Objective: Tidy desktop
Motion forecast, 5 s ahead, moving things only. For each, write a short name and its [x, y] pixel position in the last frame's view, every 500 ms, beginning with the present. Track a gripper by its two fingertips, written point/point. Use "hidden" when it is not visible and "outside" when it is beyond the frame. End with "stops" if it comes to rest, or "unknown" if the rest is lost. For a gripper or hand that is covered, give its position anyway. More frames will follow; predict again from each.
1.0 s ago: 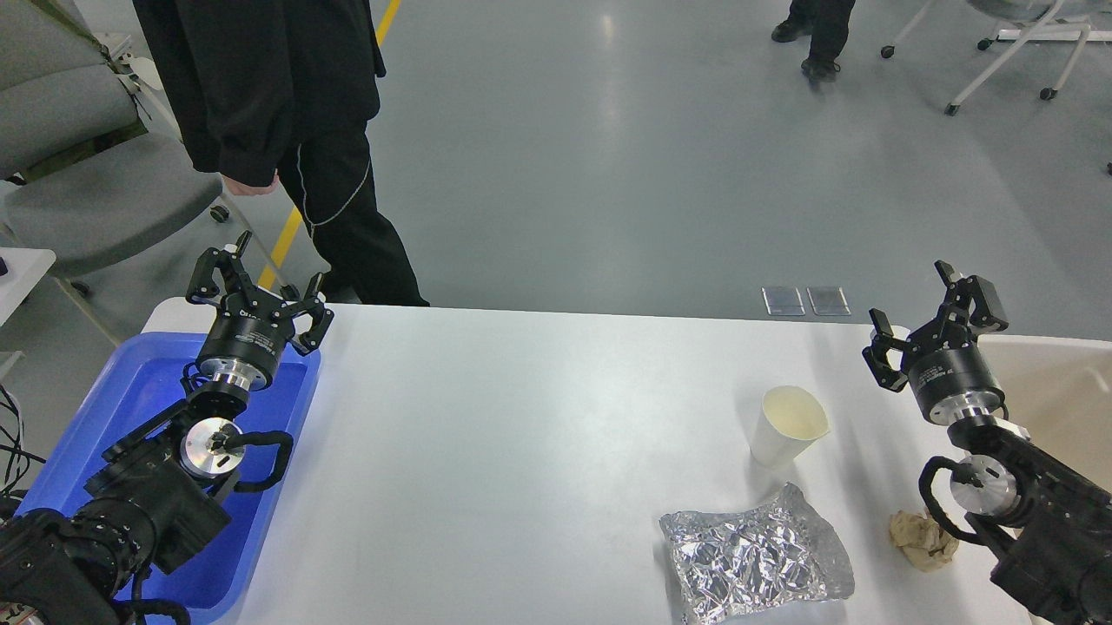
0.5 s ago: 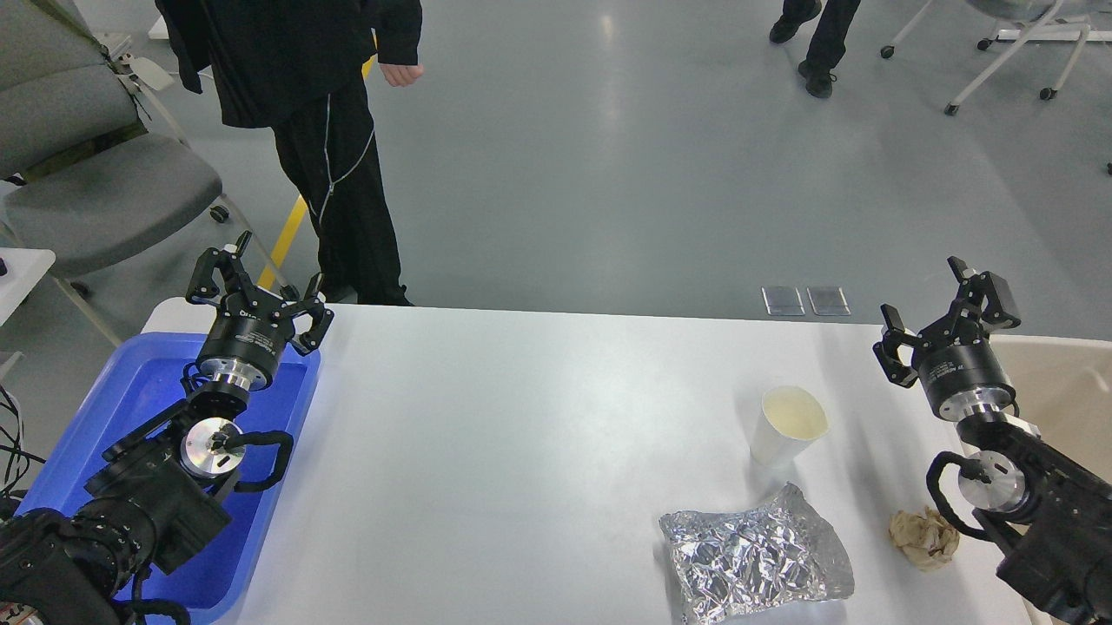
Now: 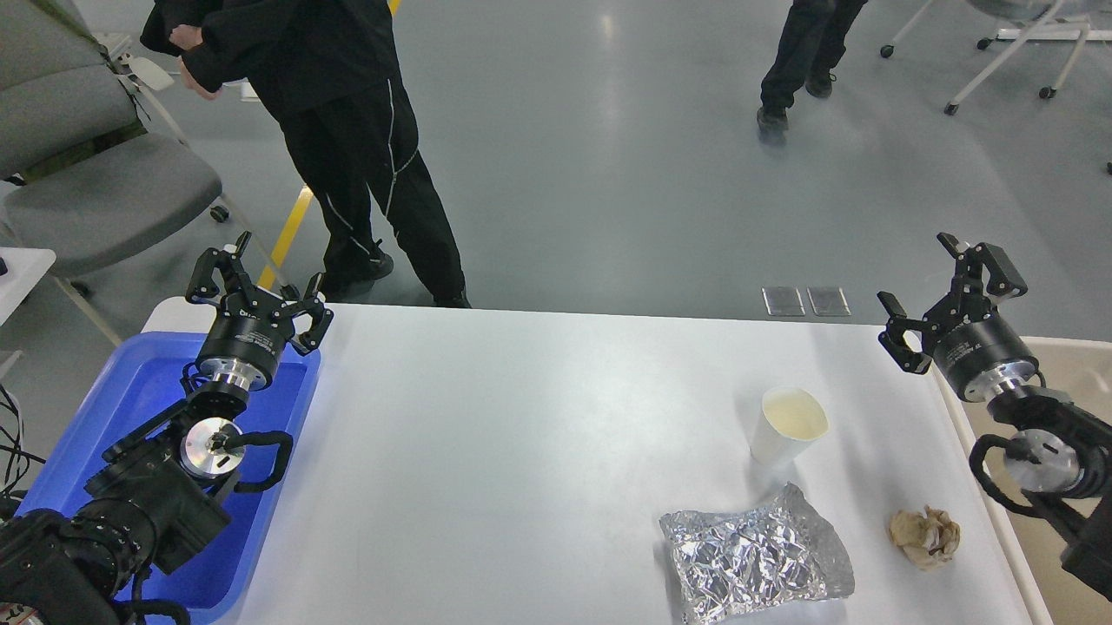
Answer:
white paper cup: [787, 429] [787, 429] [787, 429] [787, 429] [787, 429] [785, 429] [776, 426] [799, 372] [831, 310] [886, 288] [1001, 325]
robot's right gripper: [950, 232]/[895, 283] [923, 201]/[893, 266] [800, 266]/[830, 311] [778, 346]/[834, 353] [781, 384]/[837, 381] [779, 395]/[793, 394] [785, 401]/[785, 401] [795, 371]/[795, 371] [845, 277]/[845, 277] [885, 242]/[885, 242] [1064, 283]/[1064, 283]

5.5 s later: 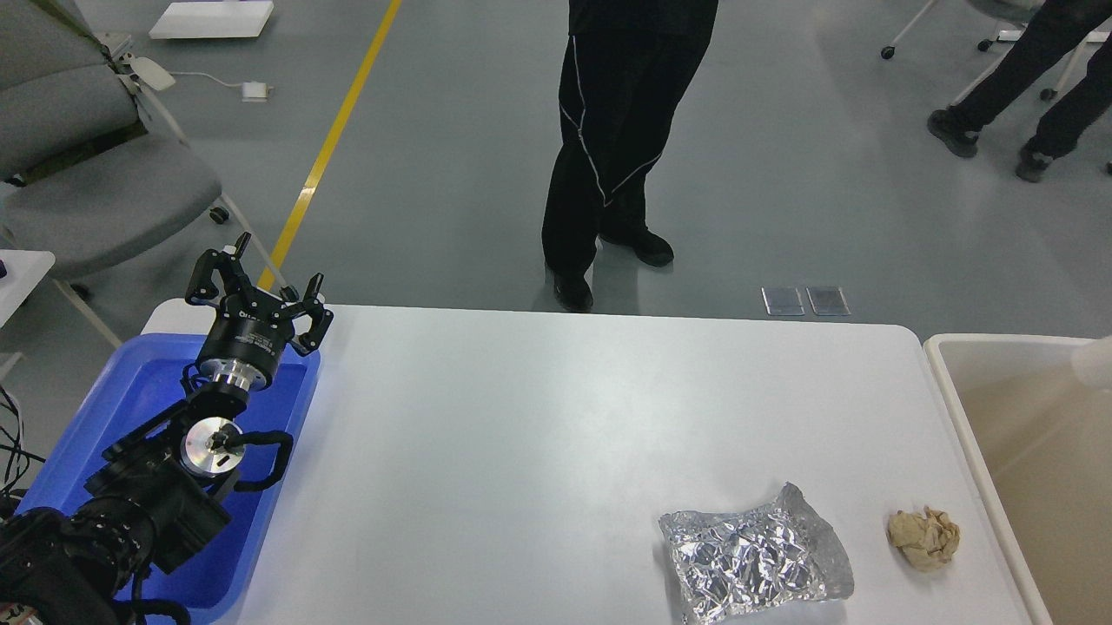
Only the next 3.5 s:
white paper cup: [1109, 359] [1105, 435] [1106, 456] hidden hidden hidden hidden hidden
robot's right gripper: outside outside outside outside outside outside [1073, 241]/[1014, 297] [964, 231]/[896, 274]

